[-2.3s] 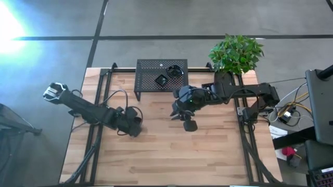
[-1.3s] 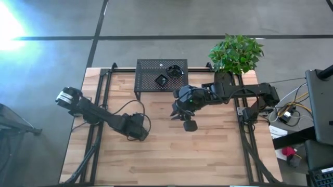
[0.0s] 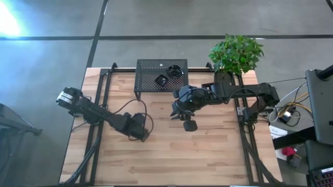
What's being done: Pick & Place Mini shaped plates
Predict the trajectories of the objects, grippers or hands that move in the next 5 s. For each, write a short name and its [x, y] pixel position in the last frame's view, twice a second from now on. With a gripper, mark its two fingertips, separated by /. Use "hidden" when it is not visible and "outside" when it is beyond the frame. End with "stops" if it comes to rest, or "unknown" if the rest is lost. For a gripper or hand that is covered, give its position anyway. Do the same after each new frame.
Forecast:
black square mini bowl: [138, 121] [144, 119] [145, 105] [146, 82] [147, 67] stops
robot's left gripper: [140, 126]/[140, 127] [146, 125]/[146, 125] [147, 112]/[147, 112] [144, 84]/[144, 84] [145, 72]/[145, 72] [148, 72]/[149, 72] [149, 72]/[149, 72] [148, 71]/[150, 73] [147, 67]/[149, 68] [146, 82]/[146, 82] [139, 105]/[139, 105]
robot's right gripper: [172, 119]/[171, 117] [172, 119]/[172, 117] [172, 119]/[172, 117] [172, 119]/[172, 117] [172, 119]/[172, 117] [172, 119]/[172, 117] [172, 119]/[172, 117] [173, 119]/[172, 117] [177, 114]/[176, 112] [185, 105]/[185, 105] [195, 107]/[195, 107]

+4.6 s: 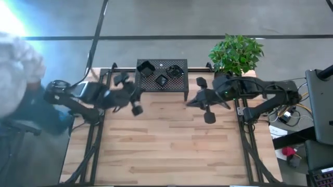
robot's left gripper: [145, 87]/[145, 87] [139, 107]/[139, 107] [136, 110]/[136, 110] [127, 106]/[127, 106] [120, 103]/[120, 103] [117, 102]/[117, 102] [119, 104]/[119, 104] [123, 108]/[123, 108] [127, 112]/[127, 112] stops
robot's right gripper: [187, 105]/[187, 105] [197, 107]/[197, 107] [205, 108]/[205, 108] [209, 110]/[209, 110] [213, 110]/[213, 110] [220, 109]/[220, 109] [224, 109]/[224, 109] [219, 111]/[219, 111] [213, 116]/[213, 116] stops

